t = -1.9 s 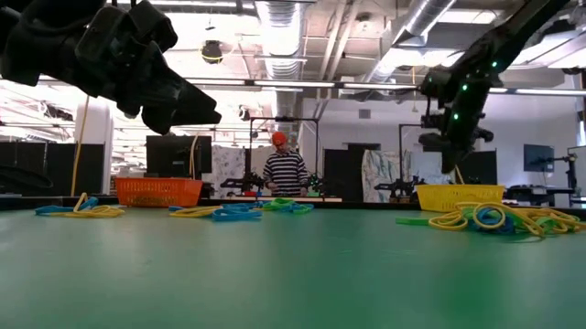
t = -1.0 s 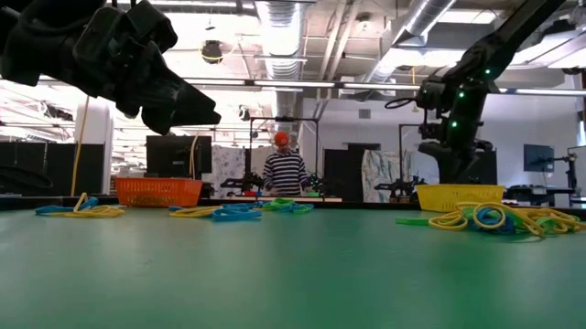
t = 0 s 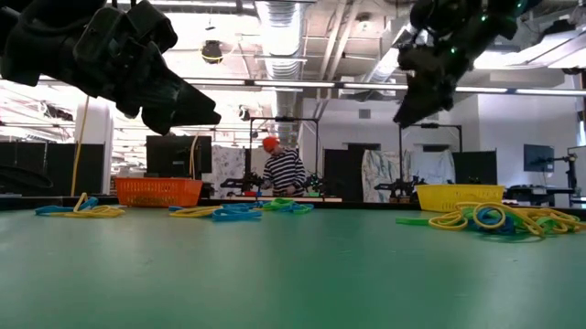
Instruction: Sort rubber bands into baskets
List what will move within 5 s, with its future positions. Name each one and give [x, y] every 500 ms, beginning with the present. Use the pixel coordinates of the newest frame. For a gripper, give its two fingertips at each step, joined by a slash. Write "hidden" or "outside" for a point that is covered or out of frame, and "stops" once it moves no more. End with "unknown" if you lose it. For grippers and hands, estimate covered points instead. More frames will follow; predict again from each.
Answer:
robot's left gripper: [219, 119]/[215, 108] [218, 126]/[215, 116] [219, 125]/[218, 117] [219, 126]/[217, 118] [205, 152]/[202, 150] [195, 167]/[190, 168] stops
robot's right gripper: [393, 121]/[399, 127] [345, 89]/[345, 99] [335, 94]/[329, 102] [335, 91]/[328, 99] [321, 67]/[316, 78] [317, 55]/[313, 67] [325, 68]/[321, 80] [389, 152]/[386, 158] [393, 166]/[393, 170] [345, 155]/[347, 157] [302, 196]/[308, 198]

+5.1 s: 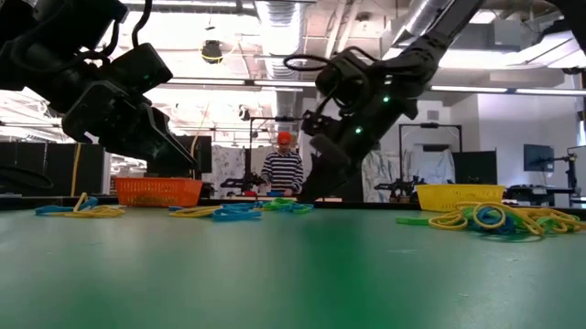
blue rubber band: [299, 207] [299, 207] [299, 207] [299, 207] [299, 207] [299, 207] [299, 207] [299, 207] [299, 207] [298, 205] [296, 192]
robot's right gripper: [300, 202]/[306, 202] [291, 192]/[299, 192] [288, 201]/[290, 201] [292, 181]/[294, 181] [288, 201]/[297, 200] [292, 196]/[293, 196] [293, 165]/[296, 165] [291, 205]/[299, 203] [299, 207]/[299, 207] [293, 183]/[293, 183] [285, 211]/[294, 209]

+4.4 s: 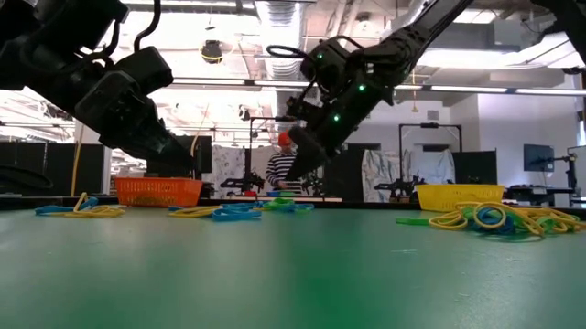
blue rubber band: [299, 207] [297, 195] [295, 182] [307, 143] [334, 110] [357, 118] [424, 126] [504, 131] hidden hidden hidden
blue rubber band: [291, 208] [291, 203] [291, 198] [309, 164] [332, 165] [343, 215] stops
robot's right gripper: [290, 181]/[290, 181] [285, 202]/[294, 200] [290, 207]/[290, 207] [304, 133]/[304, 133] [327, 115]/[327, 117] [337, 118]/[336, 122] [397, 137]/[397, 137] [560, 130]/[560, 130] outside outside outside

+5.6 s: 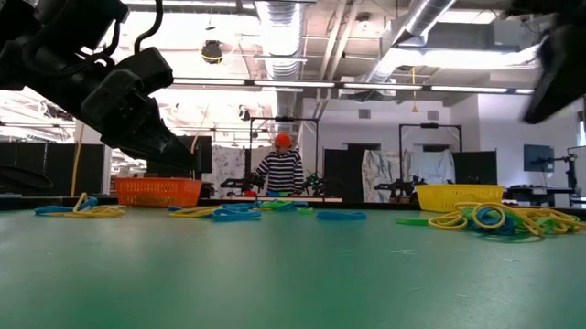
blue rubber band: [342, 216] [342, 216] [342, 216] [345, 214] [385, 187] [451, 157] hidden hidden hidden hidden hidden
robot's right gripper: [529, 121]/[521, 121] [383, 142]/[383, 144] [337, 208]/[339, 205] [331, 223]/[331, 222] [366, 188]/[366, 188] [515, 122]/[515, 123] outside outside outside outside [488, 63]/[483, 73]

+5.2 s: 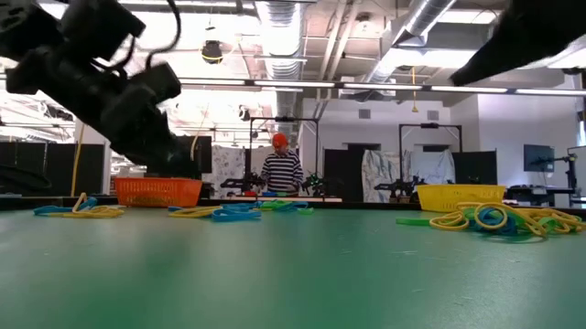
blue rubber band: [66, 207] [66, 207] [66, 207] [74, 206] [81, 204] [89, 203] [195, 109] [231, 29] [263, 26] [263, 19] [250, 23]
yellow rubber band: [95, 207] [95, 207] [95, 207] [96, 206] [97, 206] [98, 206] [154, 211] [173, 211] stops
robot's left gripper: [193, 182]/[196, 179] [163, 170]/[167, 172] [93, 203]/[99, 208] [88, 199]/[95, 203] [88, 207]/[90, 209] [114, 198]/[114, 198] [220, 86]/[220, 86] outside outside outside outside
robot's right gripper: [449, 83]/[450, 83] [410, 132]/[413, 123] [408, 132]/[410, 124] [407, 131]/[410, 124] [407, 134]/[410, 127] [406, 133]/[409, 126] [393, 120]/[396, 117] [357, 68]/[359, 74] [291, 46]/[292, 59] [264, 27]/[264, 45] [271, 60]/[270, 71]

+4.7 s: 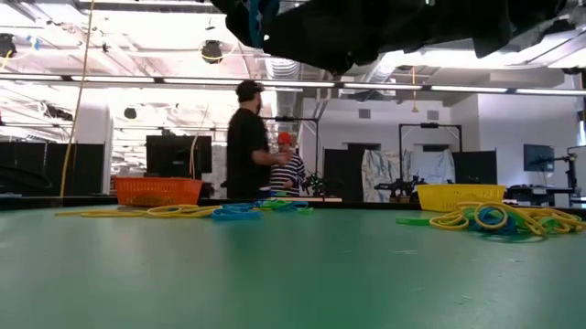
blue rubber band: [261, 16] [243, 27] [246, 17] [256, 24] [266, 30] [356, 68] [466, 114] hidden hidden hidden hidden
robot's left gripper: outside outside outside outside outside [277, 35]/[261, 12] [253, 129]/[246, 125] [240, 166]/[234, 166] [241, 166]/[235, 165] [240, 165]/[233, 165] [237, 168]/[230, 168]
robot's right gripper: [264, 33]/[264, 50] [274, 69]/[272, 78] [267, 21]/[263, 39] outside/[261, 12] [266, 20]/[265, 24] [291, 89]/[291, 89] [441, 121]/[441, 121] outside outside outside outside

